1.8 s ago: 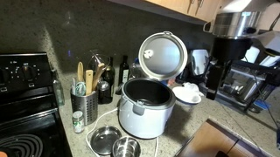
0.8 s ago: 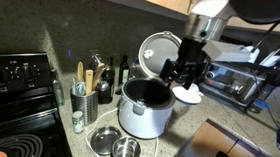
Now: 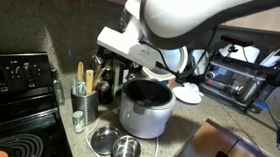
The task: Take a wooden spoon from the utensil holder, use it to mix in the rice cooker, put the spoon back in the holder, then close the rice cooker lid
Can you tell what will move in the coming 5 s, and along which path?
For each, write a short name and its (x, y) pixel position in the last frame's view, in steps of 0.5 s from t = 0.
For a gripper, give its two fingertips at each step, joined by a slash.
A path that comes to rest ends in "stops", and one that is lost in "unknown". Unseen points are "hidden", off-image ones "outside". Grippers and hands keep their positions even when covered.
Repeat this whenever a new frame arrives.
gripper: (126, 77)/(105, 68) (116, 68)/(97, 56) (110, 60)/(90, 47) (116, 71)/(98, 60) (116, 86)/(98, 76) (116, 87)/(99, 76) (118, 85)/(102, 74) (113, 86)/(98, 76) (107, 85)/(100, 80) (101, 82)/(99, 80) (101, 78)/(98, 76)

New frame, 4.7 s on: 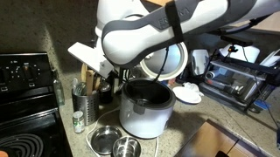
long dark wooden spoon: (93, 92) (93, 86) (99, 70) (121, 51) (148, 47) (165, 71) (162, 81) (153, 86) (144, 87) (158, 87) (158, 86)
gripper: (102, 81)/(99, 80) (101, 72)/(99, 70) (111, 52)/(109, 50) (134, 35)/(132, 32) (160, 29)/(157, 27) (176, 54)/(173, 53) (178, 74)/(176, 72) (165, 69)/(163, 68) (153, 76)/(151, 74) (165, 75)/(163, 74) (166, 70)/(163, 69)

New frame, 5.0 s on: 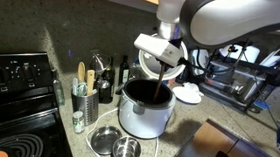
long dark wooden spoon: (158, 86) (154, 86) (150, 85) (149, 69) (141, 49) (123, 46) (101, 62) (95, 59) (95, 61) (97, 70) (96, 74)
gripper: (166, 70)/(163, 69) (153, 71)/(151, 70) (157, 72)/(155, 70) (158, 59)/(156, 58) (153, 28)/(151, 26) (129, 25)/(127, 23) (115, 41)/(112, 39) (108, 39)/(106, 37) (105, 43)/(103, 41) (106, 53)/(104, 51) (106, 62)/(102, 59)

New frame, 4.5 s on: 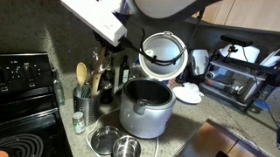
long dark wooden spoon: (97, 71) (96, 74) (95, 77) stops
gripper: (106, 55)/(104, 53) (106, 63)/(102, 59) (114, 67)/(99, 57) (129, 53)/(110, 40) (168, 54)/(149, 45) (192, 61)/(177, 51) (197, 59)/(182, 49) (197, 57)/(183, 47) (205, 47)/(192, 35) (204, 53)/(194, 42) (195, 56)/(187, 45)

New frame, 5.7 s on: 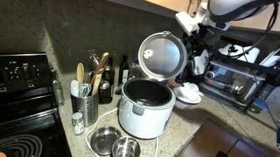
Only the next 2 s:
round rice cooker lid: (163, 56) (161, 57) (159, 61) (155, 70) (151, 85)
gripper: (190, 59)/(183, 48) (184, 60)/(176, 49) (181, 66)/(169, 56) (182, 74)/(166, 65) (186, 73)/(167, 65)

